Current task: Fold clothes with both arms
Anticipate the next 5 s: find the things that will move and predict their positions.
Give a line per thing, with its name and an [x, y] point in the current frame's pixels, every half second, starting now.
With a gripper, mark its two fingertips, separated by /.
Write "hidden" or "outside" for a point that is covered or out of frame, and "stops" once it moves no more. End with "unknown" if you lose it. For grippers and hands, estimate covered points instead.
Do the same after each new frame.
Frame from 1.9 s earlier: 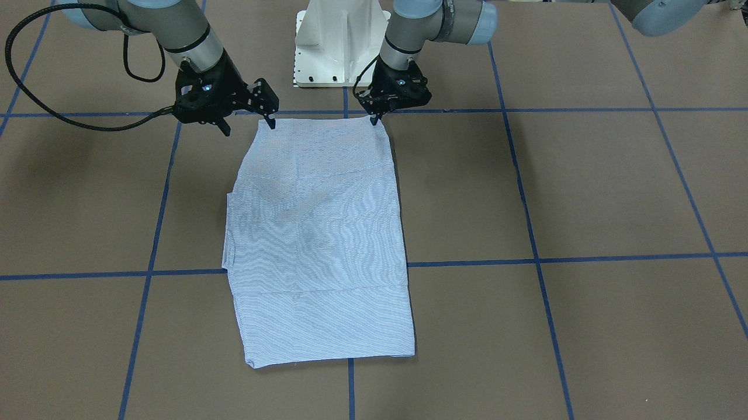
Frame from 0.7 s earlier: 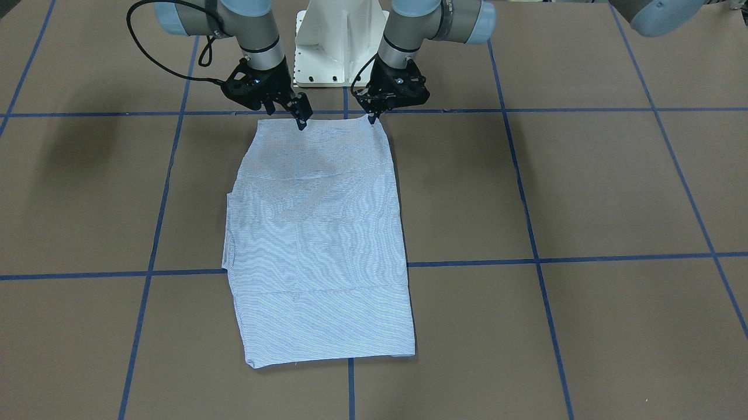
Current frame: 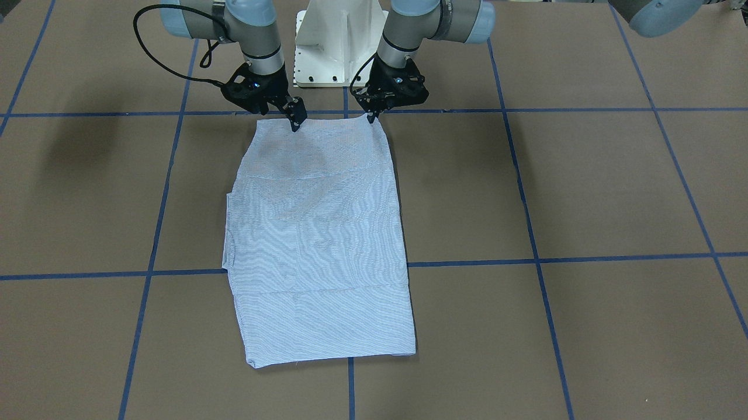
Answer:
light blue striped garment: [319, 240] [319, 240] [319, 240] [319, 240] [318, 239] [318, 236] [317, 224] [317, 211] [318, 190] [324, 146] [330, 103]
robot's left gripper: [370, 122]/[369, 122] [370, 123]/[370, 123] [370, 123]/[370, 123] [369, 122]/[369, 122] [370, 122]/[369, 122] [371, 123]/[371, 123] [369, 121]/[369, 121] [366, 107]/[366, 107] [368, 82]/[368, 82] [370, 28]/[370, 28] outside
robot's right gripper: [295, 130]/[267, 115] [295, 128]/[266, 113] [293, 130]/[267, 116] [292, 132]/[266, 118] [290, 133]/[269, 121] [286, 129]/[282, 127] [289, 128]/[288, 127] [288, 114]/[287, 114] [281, 82]/[280, 81] [282, 33]/[281, 33] outside

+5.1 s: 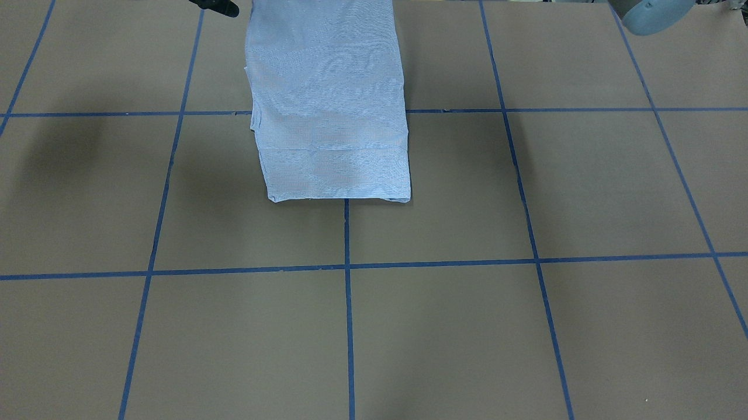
light blue striped garment: [331, 93] [333, 103] [335, 116] [335, 131] [336, 145] stops
robot's left gripper: outside [381, 5]/[380, 5] [381, 53]/[381, 53] [386, 100]/[386, 100] [388, 141]/[388, 141] [390, 146]/[390, 146] [392, 150]/[392, 150] [399, 151]/[389, 153] [432, 159]/[400, 170] [433, 158]/[399, 167] [401, 143]/[376, 147]
robot's right gripper: outside [291, 21]/[290, 21] [291, 61]/[290, 61] [287, 89]/[286, 89] [296, 116]/[295, 116] [301, 150]/[300, 150] [300, 161]/[298, 160] [316, 169]/[289, 155] [320, 172]/[285, 156] [304, 183]/[268, 171] [292, 190]/[255, 179]

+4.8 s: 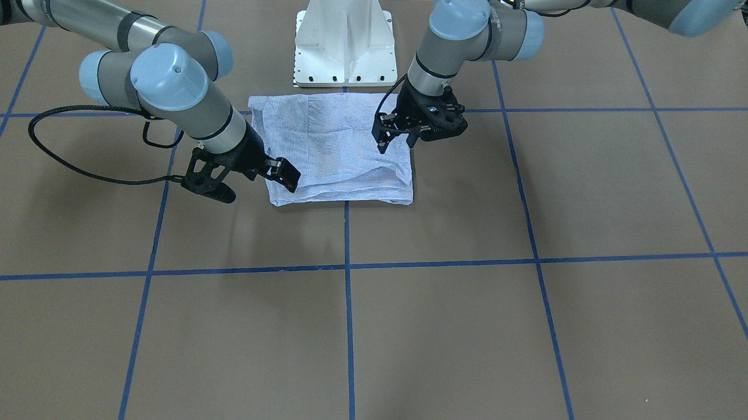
robot's left gripper: [414, 146]/[380, 153] [384, 140]/[380, 140] [379, 155]/[379, 155] [383, 176]/[383, 176] [388, 199]/[388, 199] [401, 211]/[401, 211] [472, 225]/[446, 227] [605, 236]/[557, 233] outside/[697, 205] outside outside
robot's right gripper: [294, 188]/[257, 178] [289, 192]/[252, 182] [286, 195]/[248, 184] [275, 199]/[238, 187] [272, 198]/[235, 187] [257, 203]/[220, 192] [206, 221]/[164, 214] [105, 236]/[51, 237] outside outside outside

